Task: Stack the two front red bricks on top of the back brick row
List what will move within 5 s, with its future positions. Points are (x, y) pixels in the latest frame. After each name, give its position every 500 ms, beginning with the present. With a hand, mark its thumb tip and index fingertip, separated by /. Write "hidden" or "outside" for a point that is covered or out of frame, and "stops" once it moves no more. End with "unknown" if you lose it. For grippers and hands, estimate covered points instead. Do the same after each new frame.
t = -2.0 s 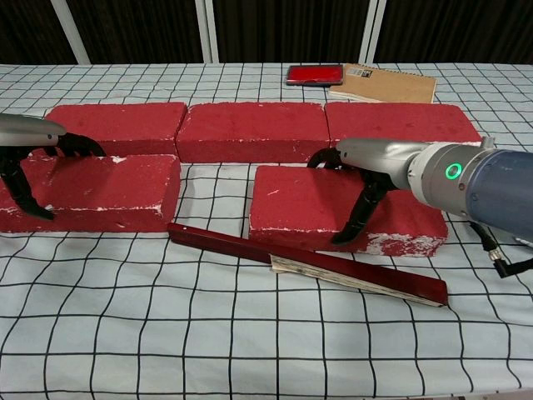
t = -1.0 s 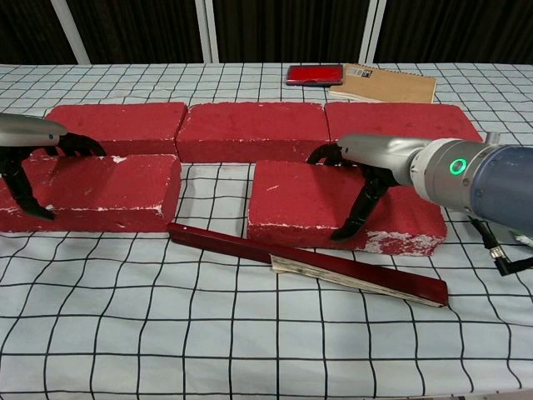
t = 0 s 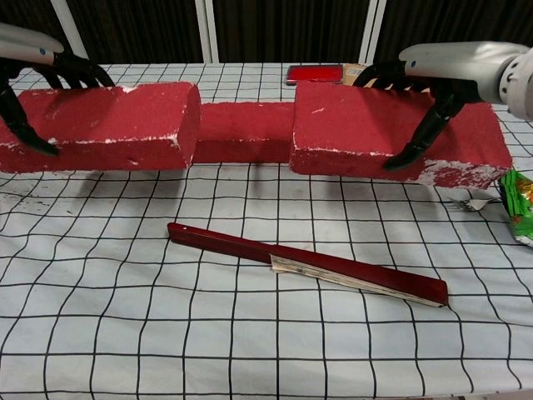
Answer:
red brick: (100, 127) (136, 78) (156, 88) (145, 89) (145, 89) (146, 91) (150, 96) (156, 97) (160, 100) (161, 103) (161, 106)
red brick with white patch: (397, 135) (406, 83) (368, 71) (351, 102) (332, 99) (322, 96) (317, 98) (317, 98) (320, 99) (320, 103) (320, 107)
left robot hand: (57, 152)/(114, 88) (105, 96)/(151, 41) (128, 102)/(168, 54) (119, 105)/(157, 56) (120, 105)/(158, 55) (122, 107)/(159, 58) (126, 110)/(164, 63) (133, 112)/(169, 65) (138, 115)/(172, 68) (139, 117)/(173, 71) (140, 119)/(174, 74)
right robot hand: (384, 167)/(353, 86) (398, 109)/(361, 38) (360, 93)/(335, 32) (341, 118)/(319, 67) (322, 117)/(303, 64) (312, 114)/(294, 61) (307, 117)/(288, 64) (306, 117)/(287, 65) (310, 118)/(288, 67) (309, 121)/(289, 71) (309, 124)/(290, 74)

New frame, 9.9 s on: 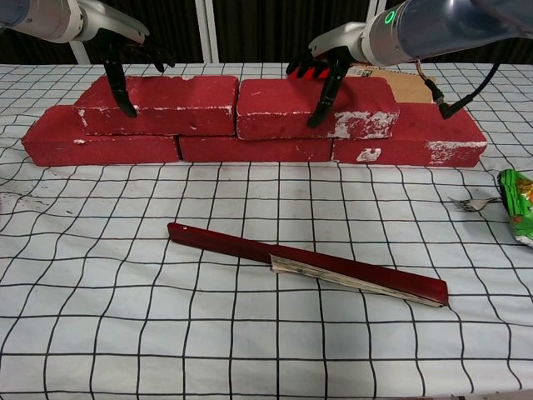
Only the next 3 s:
left robot hand: (135, 116)/(174, 65) (132, 113)/(169, 62) (127, 111)/(165, 61) (127, 103)/(165, 51) (117, 91)/(155, 36) (66, 87)/(110, 14) (12, 95)/(65, 3)
right robot hand: (309, 126)/(287, 72) (306, 123)/(286, 69) (304, 123)/(283, 67) (317, 104)/(300, 44) (360, 84)/(345, 26) (413, 71)/(398, 19) outside

